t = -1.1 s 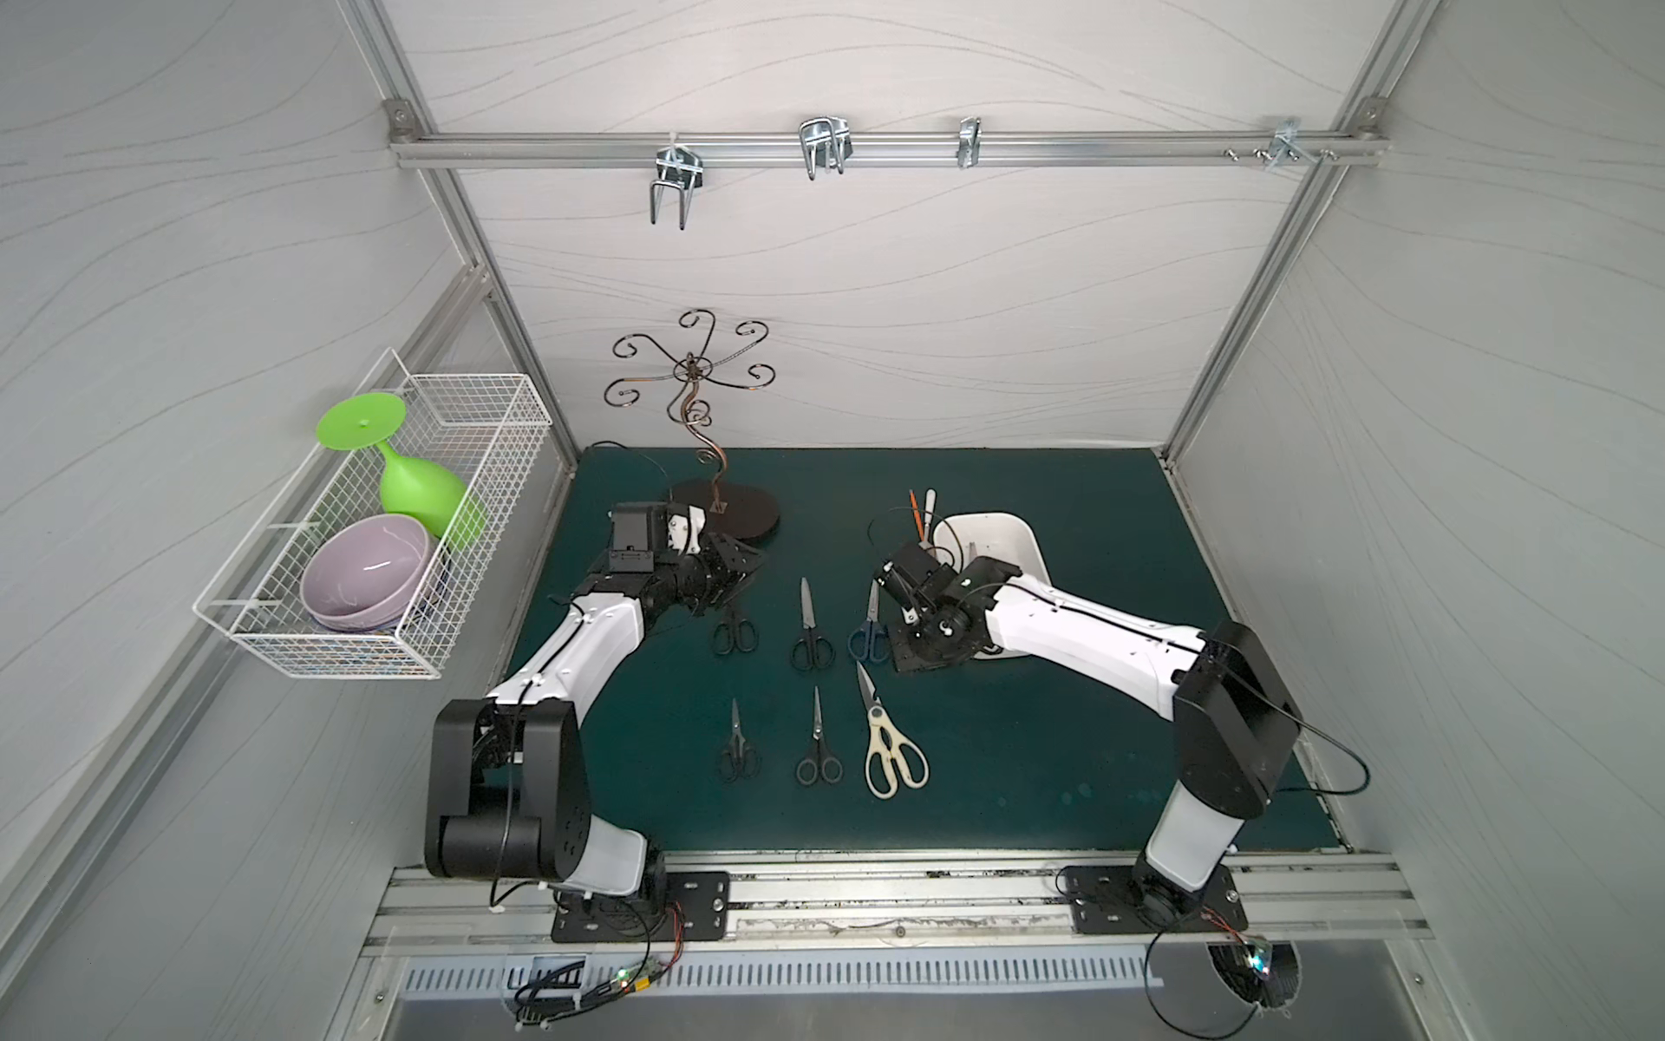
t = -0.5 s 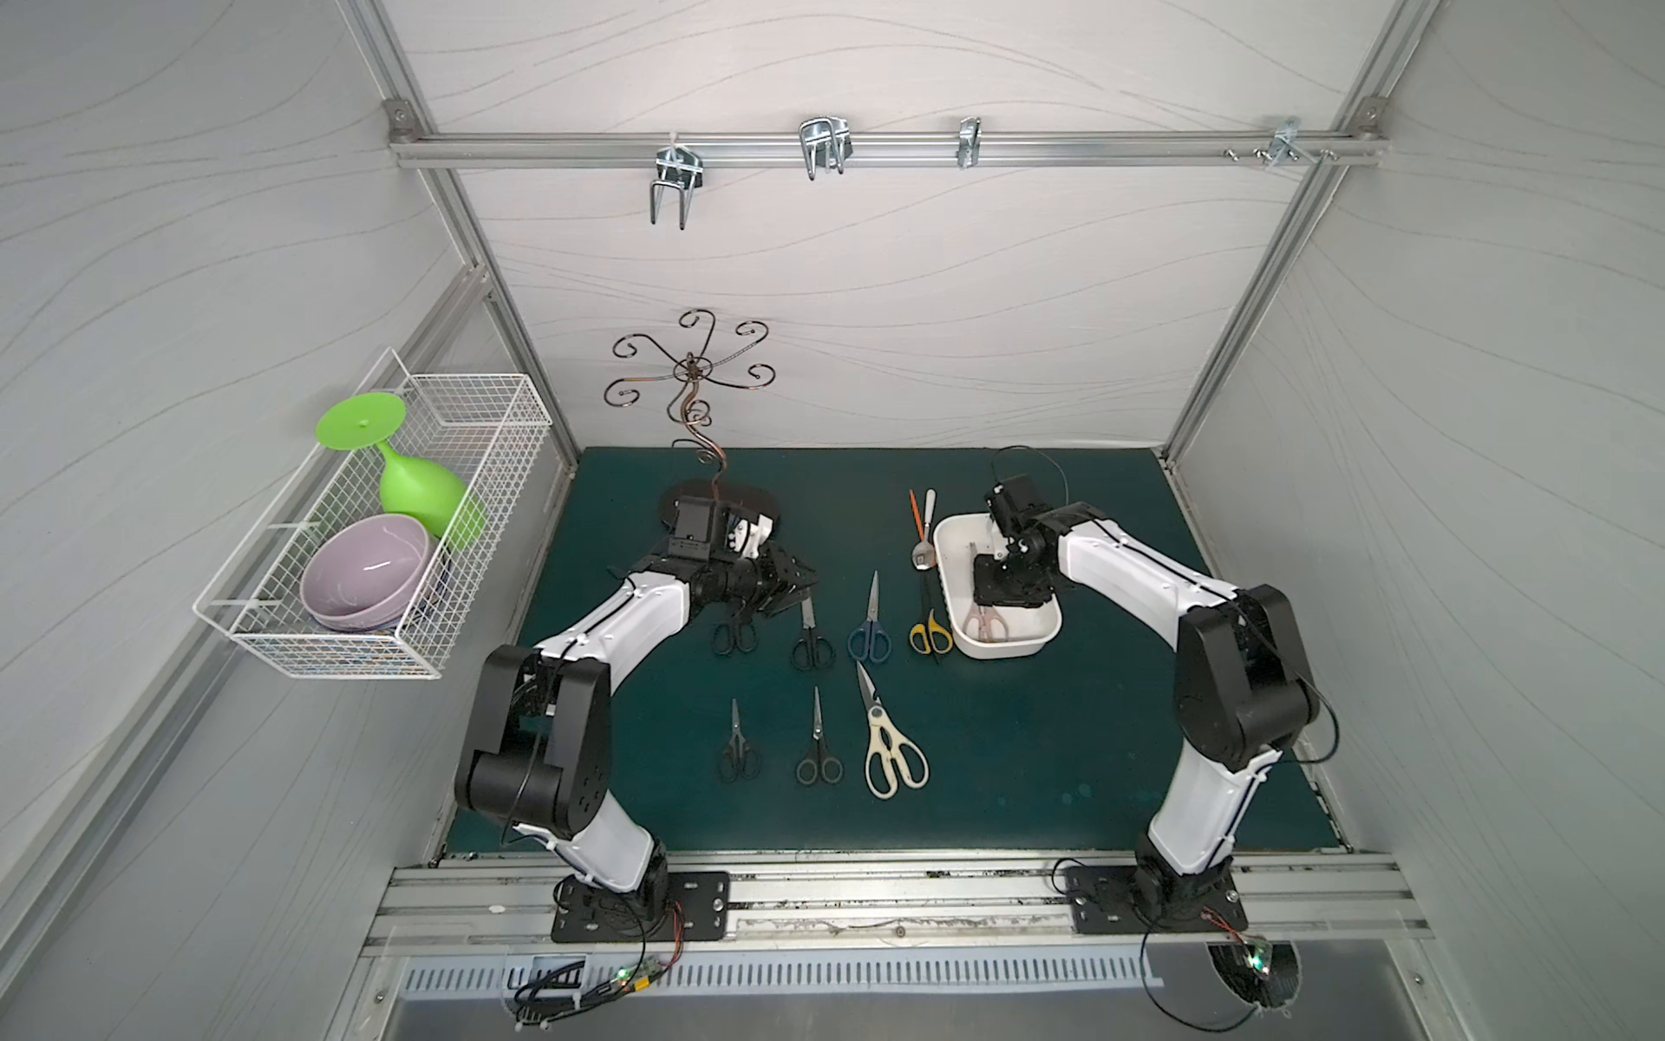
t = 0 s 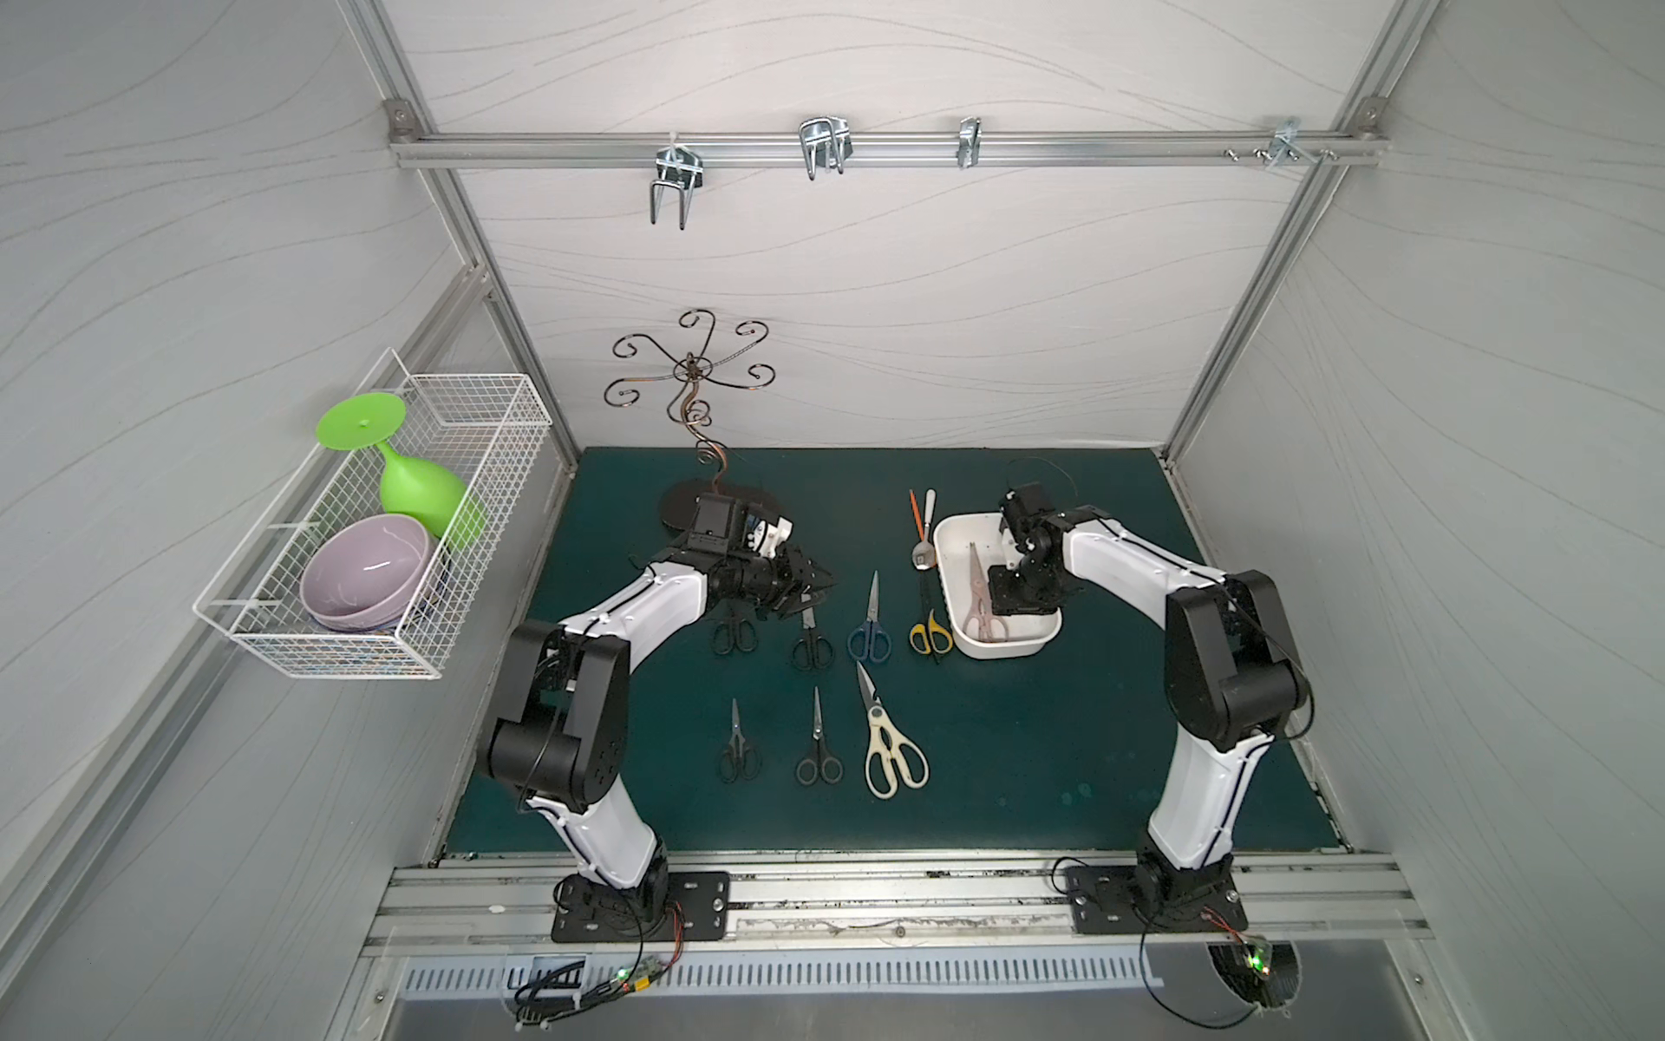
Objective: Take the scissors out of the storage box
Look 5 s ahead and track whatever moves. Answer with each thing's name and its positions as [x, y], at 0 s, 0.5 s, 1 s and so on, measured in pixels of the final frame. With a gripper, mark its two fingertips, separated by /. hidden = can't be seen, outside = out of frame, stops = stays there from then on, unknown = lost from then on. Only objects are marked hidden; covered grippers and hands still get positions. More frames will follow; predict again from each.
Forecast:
pink scissors: [983, 599] [983, 599] [989, 588] [993, 568] [1000, 537] [967, 548] [940, 566] [937, 567] [934, 589] [934, 638] [951, 724]
left gripper: [822, 588]/[830, 573] [825, 588]/[835, 573] [831, 588]/[838, 573] [838, 588]/[846, 573] [860, 587]/[869, 571] [892, 596]/[902, 581] [911, 607]/[921, 592] [921, 612]/[929, 599] [920, 627]/[928, 619] [922, 669]/[929, 661] [939, 755]/[946, 747]
right gripper: [989, 609]/[996, 591] [986, 617]/[994, 601] [987, 609]/[994, 596] [993, 589]/[998, 578] [1006, 561]/[1009, 549] [979, 577]/[979, 564] [956, 598]/[954, 585] [955, 602]/[952, 588] [979, 588]/[976, 571] [1011, 574]/[1005, 558] [1008, 601]/[1000, 586]

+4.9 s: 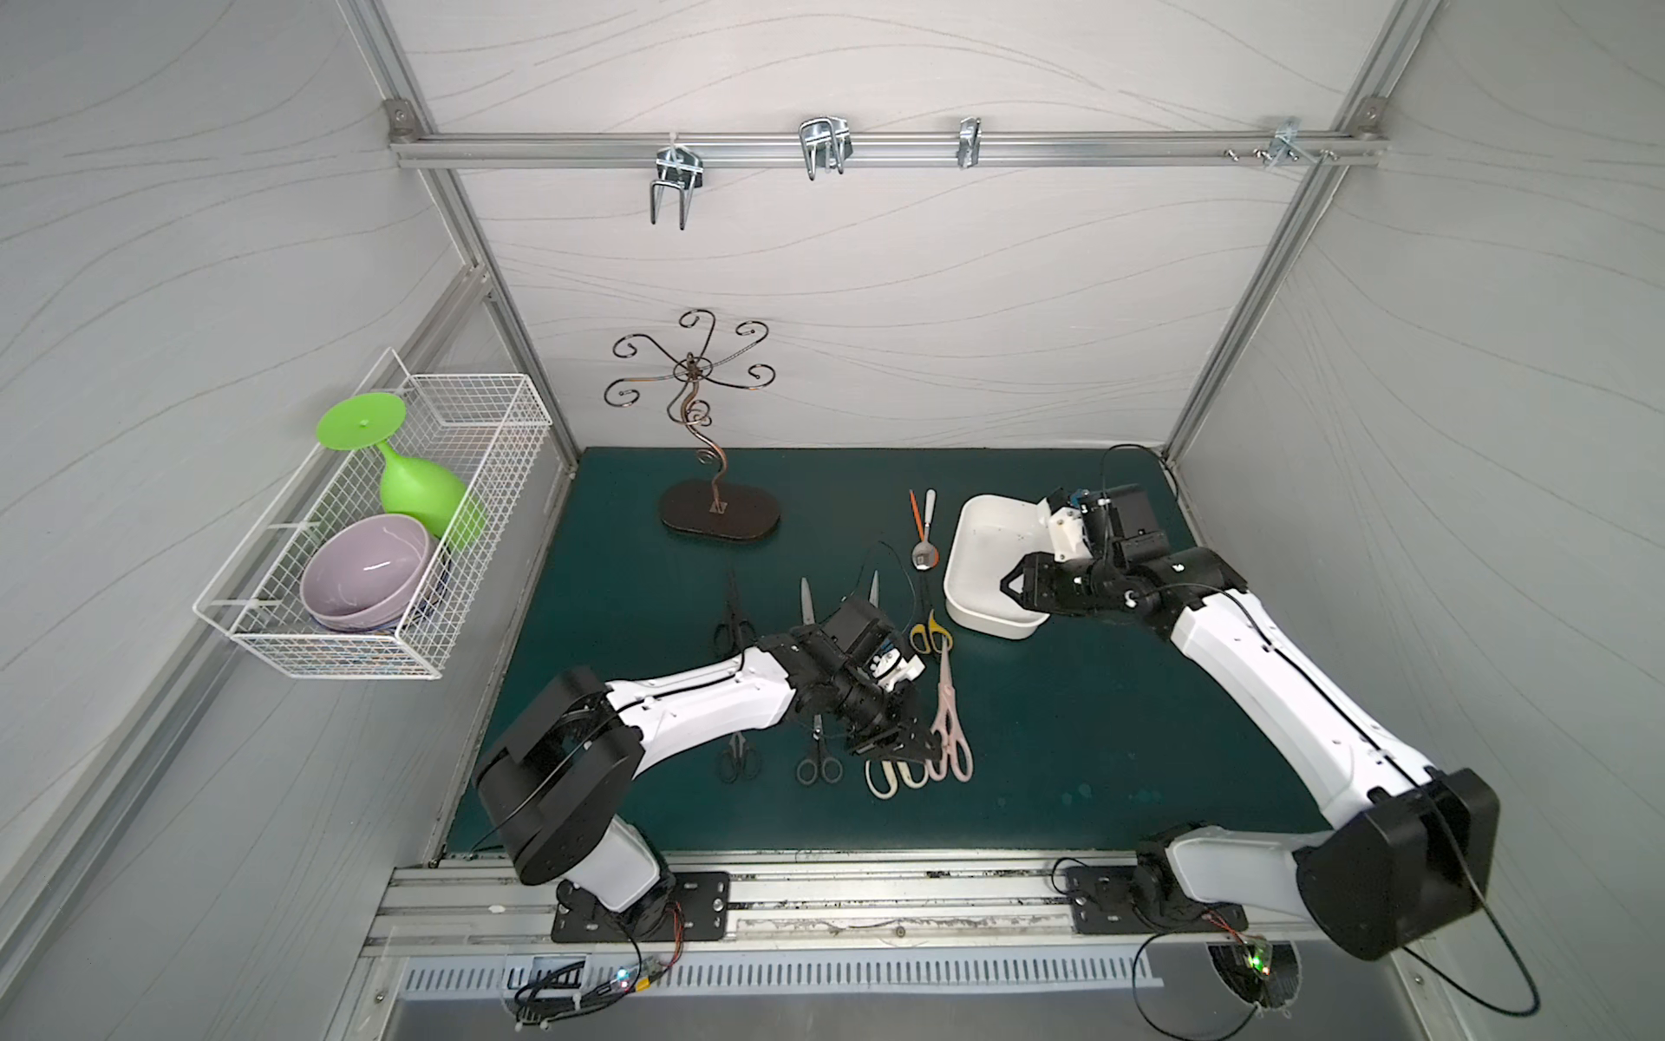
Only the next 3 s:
pink scissors: [947, 721] [968, 737] [966, 744] stops
left gripper: [934, 752]/[942, 744] [957, 768]/[965, 757] [956, 779]/[970, 767] [938, 771]/[964, 755] [881, 725]/[903, 708] [780, 678]/[788, 655] [726, 653]/[726, 627]
right gripper: [1007, 599]/[999, 583] [1015, 612]/[1004, 596] [1024, 615]/[1014, 595] [1040, 617]/[1030, 596] [1056, 618]/[1048, 597] [1061, 629]/[1055, 607] [1064, 635]/[1059, 612]

